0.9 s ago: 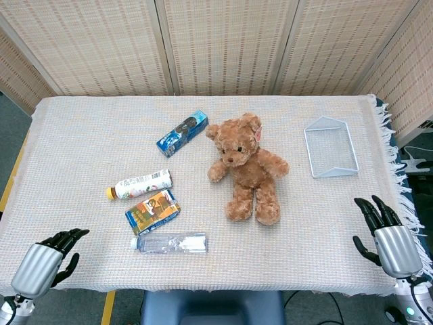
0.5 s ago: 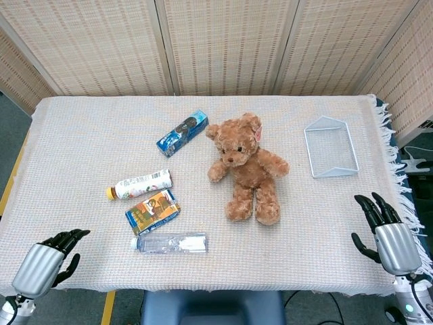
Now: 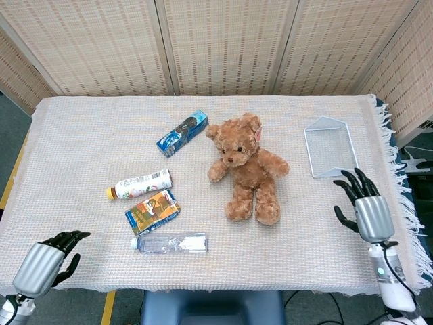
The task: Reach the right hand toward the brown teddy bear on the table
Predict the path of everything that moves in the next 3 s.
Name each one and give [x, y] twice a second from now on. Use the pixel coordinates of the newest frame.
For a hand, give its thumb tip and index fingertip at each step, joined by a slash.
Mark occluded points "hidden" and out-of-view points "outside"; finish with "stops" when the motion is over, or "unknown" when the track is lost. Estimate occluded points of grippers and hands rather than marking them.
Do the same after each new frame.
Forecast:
right robot hand: [336, 207]/[334, 181] [300, 184]/[296, 163] [288, 179]/[284, 160] [284, 176]/[280, 159] [285, 175]/[281, 160] stops

